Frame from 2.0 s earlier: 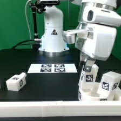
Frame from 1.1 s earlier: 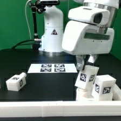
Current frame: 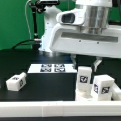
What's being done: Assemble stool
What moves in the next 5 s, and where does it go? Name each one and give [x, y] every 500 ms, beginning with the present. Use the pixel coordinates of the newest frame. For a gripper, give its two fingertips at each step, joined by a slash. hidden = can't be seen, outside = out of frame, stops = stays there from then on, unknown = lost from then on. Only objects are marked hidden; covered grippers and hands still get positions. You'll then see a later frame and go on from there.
white stool leg: [102, 88] [105, 88] [105, 88] [108, 88] stops
round white stool seat: [93, 94] [95, 94] [95, 94] [97, 94] stops
gripper: [78, 69]/[90, 71] [80, 69]/[92, 72] [81, 70]/[91, 73] [85, 70]/[91, 73] [90, 70]/[91, 74] [91, 70]/[91, 73] [90, 64]/[96, 69] [85, 65]/[101, 68] [83, 65]/[107, 66] [81, 66]/[106, 65] [81, 67]/[102, 65]

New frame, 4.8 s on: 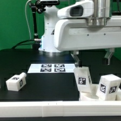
white stool leg: [83, 79] [83, 79] [83, 79] [82, 80] [82, 80] [82, 80] [83, 80] [85, 80] [86, 80] [87, 81] [89, 81]
white stool leg: [108, 88] [108, 88] [108, 88] [108, 88] [108, 87] [108, 87] [107, 87] [109, 86] [110, 86] [109, 86] [108, 87]
round white stool seat: [98, 94] [98, 94] [97, 94] [96, 94] [95, 94] [95, 94] [94, 94] [95, 94] [97, 94] stops
gripper: [81, 67]/[103, 65] [81, 68]/[100, 64] [84, 72]/[94, 67] [78, 75]/[88, 70] [80, 74]/[85, 71] [79, 74]/[86, 72] [77, 73]/[89, 72] [79, 72]/[91, 73] [82, 72]/[93, 74] [84, 72]/[92, 75] [87, 72]/[90, 75]

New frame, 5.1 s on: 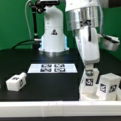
gripper: [88, 72]/[90, 75] [92, 72]/[90, 75] [93, 72]/[89, 76] [96, 65]/[92, 71] [92, 66]/[96, 71] [89, 66]/[107, 69] [85, 67]/[108, 68] [82, 69]/[106, 67] [84, 71]/[105, 67] [81, 74]/[98, 70] [83, 74]/[93, 72]

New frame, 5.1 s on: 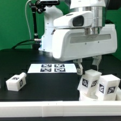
white stool leg: [89, 82] [88, 83] [86, 83] [84, 83] [83, 82] [83, 82] [84, 81] [84, 80] stops
white stool leg: [108, 88] [107, 88] [107, 88] [108, 88] [108, 88] [108, 88] [107, 88] [104, 88] [102, 88] stops
gripper: [83, 74]/[92, 72] [82, 74]/[93, 72] [80, 73]/[93, 73] [81, 73]/[92, 74] [83, 73]/[91, 74] [85, 72]/[89, 75] [88, 72]/[86, 75] [91, 72]/[85, 75] [92, 72]/[85, 75] [74, 61]/[65, 65] [66, 64]/[57, 68]

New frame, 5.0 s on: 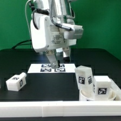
gripper: [66, 64]/[57, 68] [49, 68]/[50, 73] [52, 68]/[57, 74] [42, 71]/[60, 75] [33, 73]/[56, 75] [12, 75]/[33, 77] [8, 75]/[28, 77] [6, 74]/[24, 76] [7, 74]/[24, 76] [6, 80]/[23, 82] [8, 82]/[25, 84]

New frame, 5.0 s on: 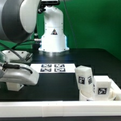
white stool leg: [16, 82] [17, 82] [25, 68] [36, 63] [46, 57] [57, 52] [60, 57] [75, 57] [73, 59] [89, 64] [97, 65]
gripper: [8, 82]/[25, 84] [11, 83]/[20, 84] [18, 70]/[27, 70] [35, 55]/[46, 57] [34, 58]/[45, 59] [51, 50]/[61, 50] [56, 53]/[67, 53] [70, 53]/[80, 52] [69, 54]/[80, 54] [89, 61]/[100, 60] [93, 60]/[104, 60]

